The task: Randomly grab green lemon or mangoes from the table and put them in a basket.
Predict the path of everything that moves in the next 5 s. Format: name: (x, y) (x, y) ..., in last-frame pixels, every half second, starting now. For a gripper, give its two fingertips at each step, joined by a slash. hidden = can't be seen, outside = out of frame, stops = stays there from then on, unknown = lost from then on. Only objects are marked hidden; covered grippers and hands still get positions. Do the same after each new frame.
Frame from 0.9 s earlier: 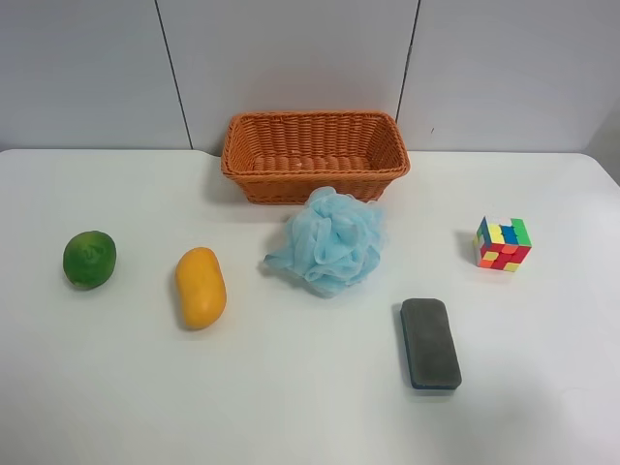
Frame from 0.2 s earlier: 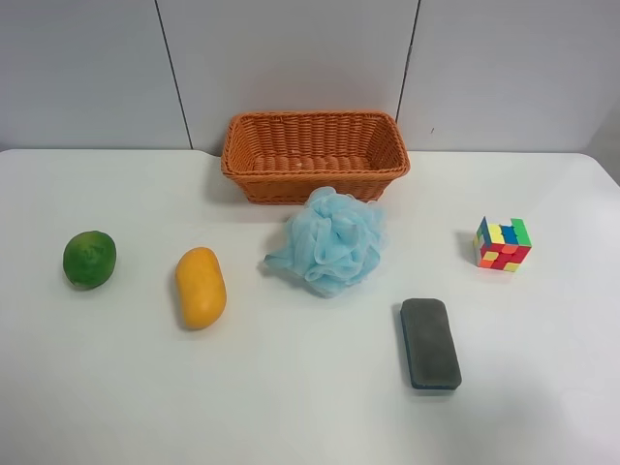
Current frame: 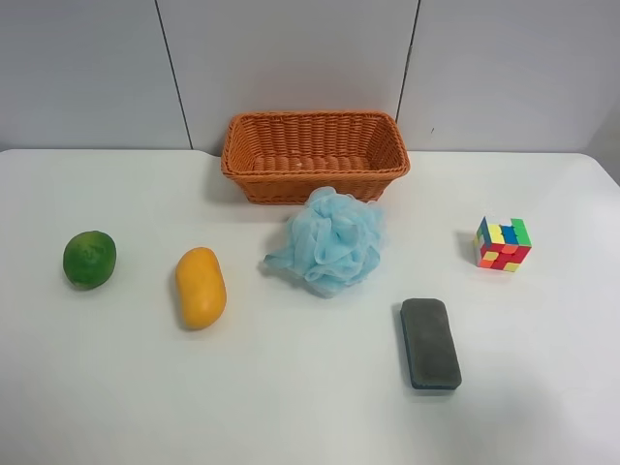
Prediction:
yellow mango: (201, 288) (201, 288) (201, 288) (201, 288) (201, 288) (202, 288) (206, 289) (217, 216) (231, 123) (269, 108) (279, 114)
black robot gripper: outside outside (52, 201)/(140, 193) (120, 263)/(200, 251) (164, 294)/(238, 282) (177, 295)/(242, 285) (183, 294)/(235, 286) (194, 219)/(245, 212) (208, 124)/(261, 118) (252, 112)/(294, 111) (265, 120)/(301, 119)

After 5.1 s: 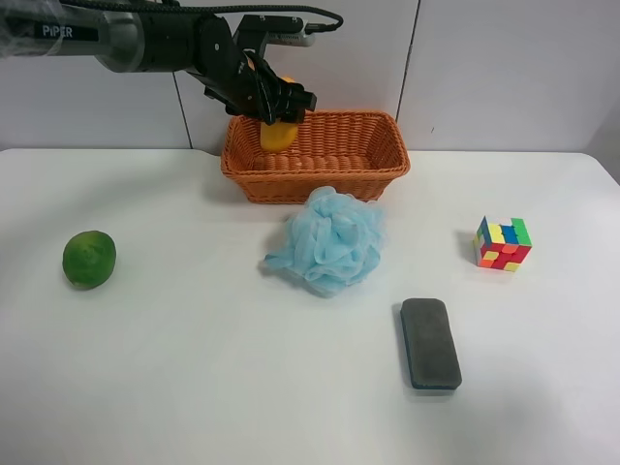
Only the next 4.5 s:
yellow mango: (279, 114) (285, 156) stops
black robot gripper: (265, 121)/(301, 120) (257, 117)/(309, 118) (253, 109)/(304, 113) outside outside outside outside outside outside outside

